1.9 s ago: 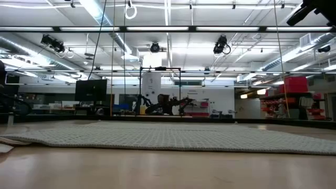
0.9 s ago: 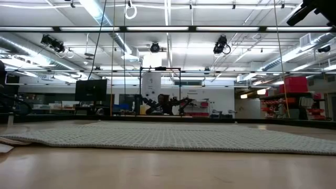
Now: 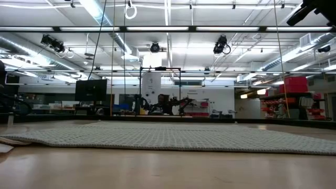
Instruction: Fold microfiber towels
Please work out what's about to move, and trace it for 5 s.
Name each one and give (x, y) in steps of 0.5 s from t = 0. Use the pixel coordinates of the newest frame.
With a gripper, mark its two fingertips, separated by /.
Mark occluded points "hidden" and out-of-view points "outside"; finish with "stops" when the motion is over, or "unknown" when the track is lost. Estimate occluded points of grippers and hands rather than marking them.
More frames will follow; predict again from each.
robot's left gripper: outside outside outside outside outside outside (98, 36)/(95, 34) (102, 76)/(101, 75) (95, 56)/(92, 51) (36, 46)/(25, 37) outside
robot's right gripper: outside outside outside outside outside (271, 5)/(270, 7) (252, 68)/(249, 73) (226, 87)/(224, 93) (237, 58)/(227, 72) (331, 31)/(298, 56) outside

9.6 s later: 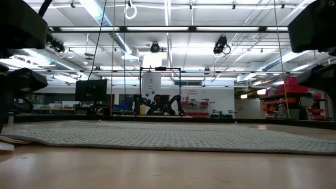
robot's right gripper: outside outside outside outside outside outside/(329, 151) outside/(313, 125) outside/(316, 135) (331, 127)/(300, 118) (322, 149)/(306, 140) (319, 144)/(319, 144)

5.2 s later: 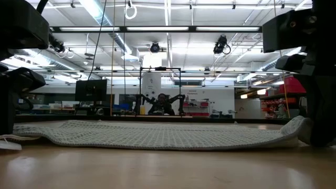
white waffle-weave towel: (164, 135) (170, 134) (167, 131) (163, 127) (160, 114) (159, 96) (160, 92) (160, 90) (160, 79) (152, 77) (145, 86)
robot's left gripper: outside (17, 162)/outside (9, 163)/(1, 166) (11, 113)/(10, 113) (24, 78)/(24, 78) (34, 57)/(34, 57) (48, 51)/(48, 51) (54, 50)/(54, 50) (59, 9)/(59, 9) (41, 14)/(41, 14) (34, 40)/(34, 40)
robot's right gripper: (319, 144)/(319, 144) (317, 143)/(317, 143) (318, 143)/(318, 143) (314, 136)/(314, 136) (293, 91)/(293, 91) (283, 80)/(283, 80) (276, 75)/(276, 75) (264, 69)/(264, 69) (265, 54)/(265, 54) (280, 36)/(280, 36) (285, 46)/(285, 46)

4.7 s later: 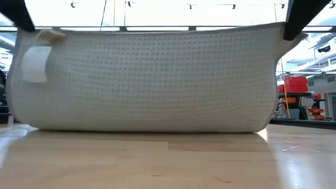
white waffle-weave towel: (147, 80) (144, 90) (142, 98) (143, 101) (144, 103) (146, 104) (148, 103) (146, 104) (147, 106) (147, 108) (147, 110)
robot's left gripper: (31, 33)/(31, 32) (43, 42)/(43, 42) (55, 50)/(55, 50) (57, 52)/(57, 52) (74, 59)/(74, 59) (80, 61)/(80, 61) (82, 69)/(82, 69) (75, 73)/(75, 73) (84, 74)/(84, 74) (81, 83)/(81, 83) (82, 89)/(82, 89)
robot's right gripper: (287, 41)/(287, 41) (271, 49)/(271, 49) (239, 56)/(239, 56) (233, 59)/(233, 59) (224, 64)/(224, 64) (224, 68)/(224, 68) (228, 74)/(228, 74) (222, 77)/(222, 77) (222, 78)/(222, 78) (221, 78)/(221, 78) (218, 79)/(218, 79)

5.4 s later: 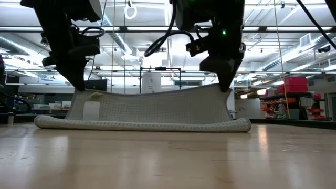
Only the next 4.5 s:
white waffle-weave towel: (147, 112) (147, 113) (145, 117) (144, 120) (143, 125) stops
robot's left gripper: (81, 91)/(81, 91) (81, 97)/(81, 97) (83, 96)/(83, 96) (83, 95)/(87, 95) (79, 95)/(87, 95) (75, 98)/(84, 97) (69, 95)/(77, 90) (51, 93)/(57, 85) (36, 110)/(40, 100) (26, 118)/(24, 109)
robot's right gripper: (226, 92)/(226, 92) (225, 94)/(225, 94) (223, 93)/(223, 93) (221, 95)/(224, 90) (221, 95)/(225, 90) (225, 96)/(230, 89) (228, 93)/(232, 88) (237, 90)/(240, 85) (288, 112)/(282, 102) (255, 112)/(257, 108)

